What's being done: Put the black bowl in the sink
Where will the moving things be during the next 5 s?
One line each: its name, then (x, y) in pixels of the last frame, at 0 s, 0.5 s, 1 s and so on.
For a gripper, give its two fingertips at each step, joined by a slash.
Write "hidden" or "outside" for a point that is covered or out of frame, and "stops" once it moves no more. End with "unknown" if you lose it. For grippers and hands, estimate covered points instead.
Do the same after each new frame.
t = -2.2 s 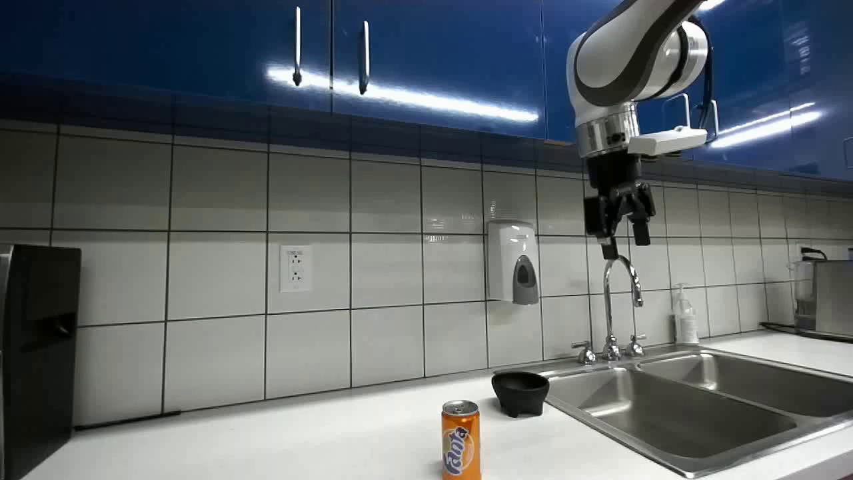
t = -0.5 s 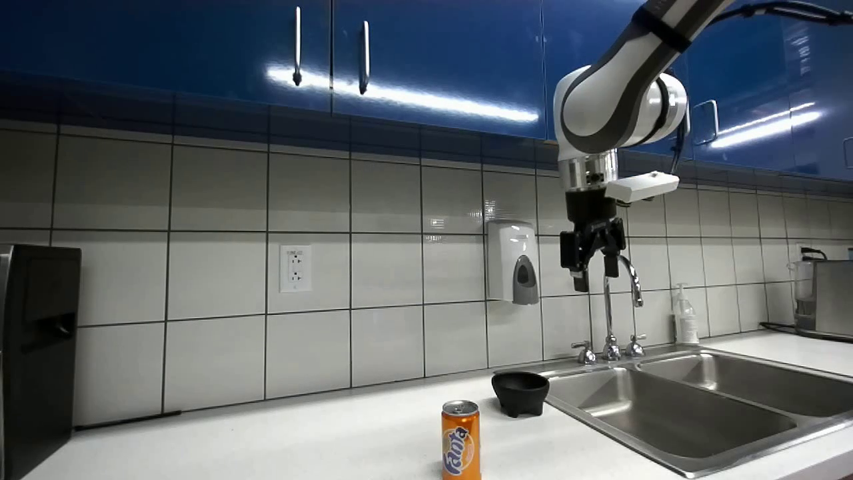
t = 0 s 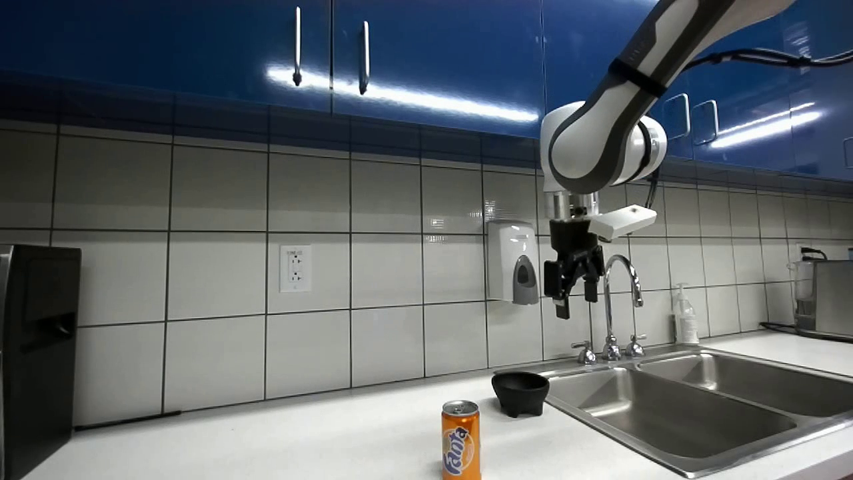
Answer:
black bowl: (520, 393) (520, 393) (520, 393) (520, 393) (520, 393) (520, 393) (520, 393) (520, 393) (522, 393) (526, 385) (527, 373)
gripper: (589, 301)/(565, 317) (568, 313)/(546, 332) (544, 325)/(522, 344) (535, 342)/(511, 359) (527, 358)/(502, 375) (523, 369)/(498, 387) (523, 380)/(497, 398) (522, 388)/(499, 404) (514, 396)/(506, 401) (511, 396)/(508, 398) (508, 377)/(506, 378)

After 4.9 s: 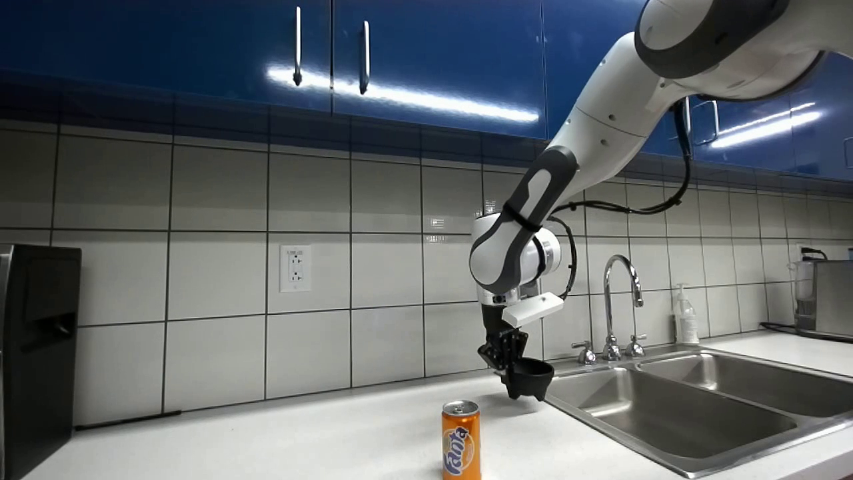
black bowl: (528, 379) (541, 361) (561, 352) (588, 348) (617, 350) (635, 368) (642, 386) (649, 403) (662, 421) (670, 433) (676, 444)
gripper: (509, 381)/(506, 383) (514, 358)/(512, 359) (538, 355)/(536, 356) (567, 348)/(565, 349) (596, 351)/(594, 352) (616, 369)/(614, 370) (621, 387)/(619, 388) (630, 405)/(628, 406) (642, 422)/(639, 423) (650, 435)/(647, 436) (656, 445)/(653, 446)

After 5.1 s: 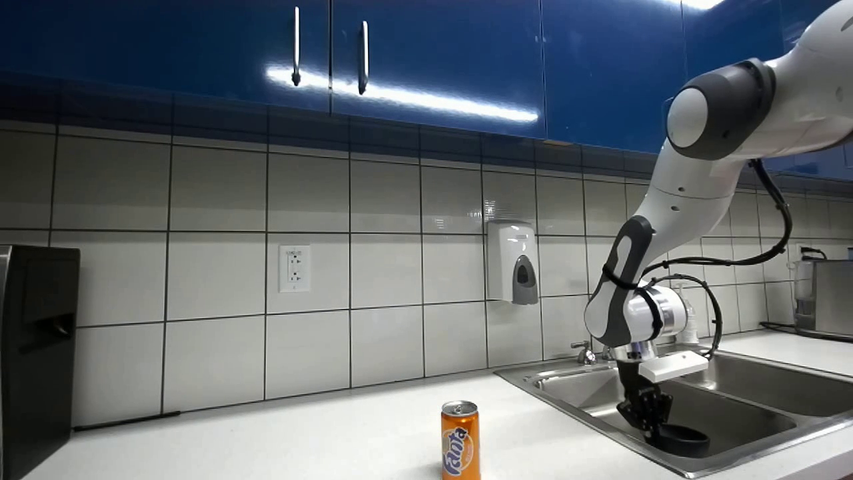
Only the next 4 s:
gripper: (656, 446)/(654, 447) (658, 449)/(655, 450) (665, 444)/(649, 451) (664, 428)/(636, 440) (647, 394)/(620, 405) (639, 374)/(612, 385) (636, 367)/(608, 377) (628, 357)/(601, 368) (619, 344)/(593, 356)

